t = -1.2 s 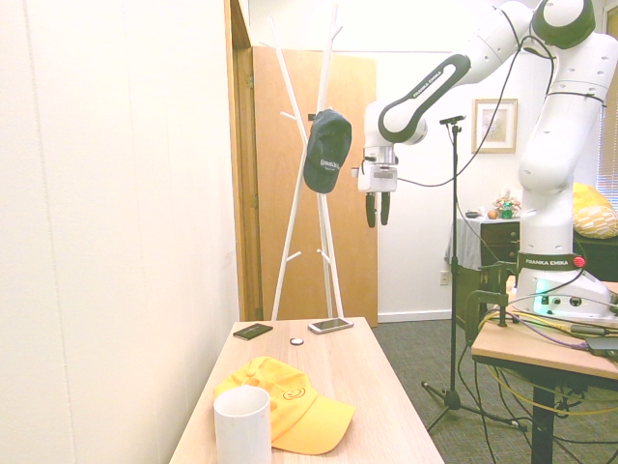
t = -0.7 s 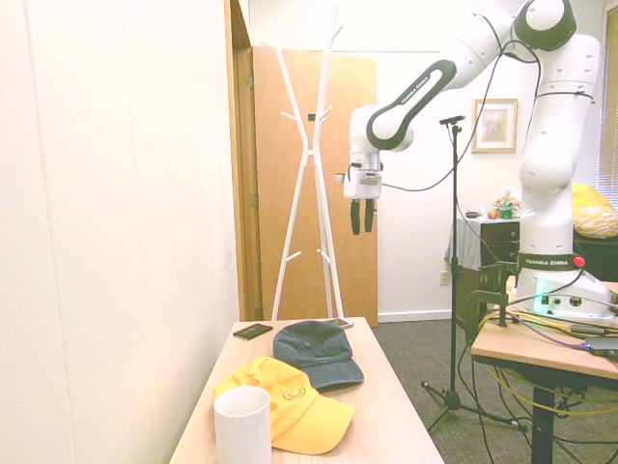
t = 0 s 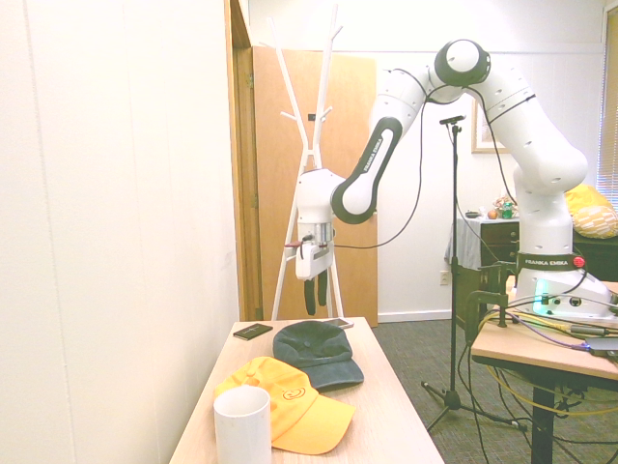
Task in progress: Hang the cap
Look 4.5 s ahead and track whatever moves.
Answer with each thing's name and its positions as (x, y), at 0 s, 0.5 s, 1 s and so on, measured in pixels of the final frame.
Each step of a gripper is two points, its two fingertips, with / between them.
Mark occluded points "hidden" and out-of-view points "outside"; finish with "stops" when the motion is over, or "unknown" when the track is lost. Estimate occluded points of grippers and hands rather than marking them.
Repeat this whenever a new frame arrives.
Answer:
dark blue baseball cap: (317, 355) (317, 355) (317, 355) (317, 355) (317, 343) (316, 295) (311, 178) (322, 119) (325, 133) (329, 148)
robot gripper: (312, 314)/(322, 305) (304, 329)/(314, 319) (304, 332)/(311, 322) (309, 333)/(314, 326) (314, 312)/(317, 310) (314, 253)/(317, 251) (308, 150)/(311, 148) (318, 91)/(321, 90) (319, 108)/(324, 107) (321, 125)/(328, 123)

